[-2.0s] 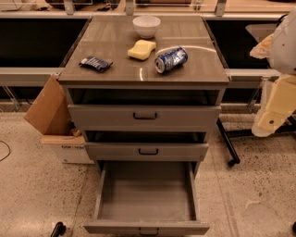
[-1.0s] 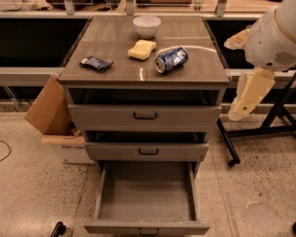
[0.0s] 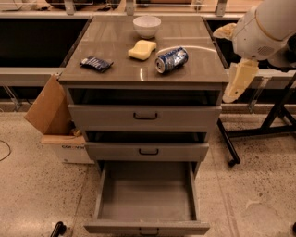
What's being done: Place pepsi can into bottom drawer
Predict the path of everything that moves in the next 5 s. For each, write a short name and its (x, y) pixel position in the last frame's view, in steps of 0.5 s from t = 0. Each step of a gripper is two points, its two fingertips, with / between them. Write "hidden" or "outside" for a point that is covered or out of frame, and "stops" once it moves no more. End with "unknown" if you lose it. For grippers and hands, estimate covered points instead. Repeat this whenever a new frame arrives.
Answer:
robot gripper with yellow fingers: (214, 34)/(227, 100) (200, 31)/(216, 91) (182, 33)/(201, 87) (182, 33)/(200, 86) (179, 32)/(196, 84) (174, 31)/(191, 81) (173, 33)/(185, 81) (172, 38)/(183, 84) (170, 44)/(179, 82) (171, 49)/(177, 75) (170, 48)/(175, 69)

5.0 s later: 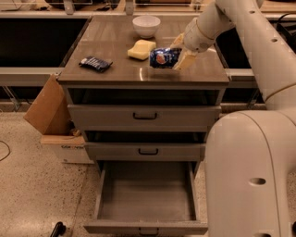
blue pepsi can: (166, 58) (166, 58) (167, 61) (163, 73) (163, 78) (162, 90) (159, 108) (154, 122) (150, 136) (149, 155) (147, 173)
robot gripper with yellow fingers: (170, 48)/(175, 69) (170, 47)/(176, 70) (171, 50)/(177, 74) (166, 62)/(173, 85) (167, 66)/(173, 90) (167, 78)/(172, 103) (165, 98)/(169, 124) (161, 112)/(164, 137) (157, 127)/(160, 151) (155, 147)/(157, 169) (152, 164)/(154, 185)

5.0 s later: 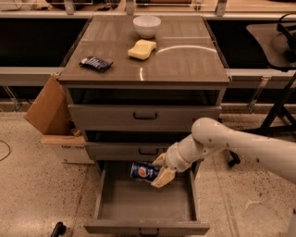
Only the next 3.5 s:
blue pepsi can: (147, 173) (145, 185) (148, 187) (150, 190) (151, 192) (151, 194) (152, 196) (153, 201)
robot gripper with yellow fingers: (152, 164)/(154, 185) (150, 177)/(152, 197) (153, 181)/(154, 199) (155, 184)/(156, 201) (156, 186)/(156, 203) (156, 188)/(156, 204) (156, 191)/(155, 206) (156, 191)/(154, 211)

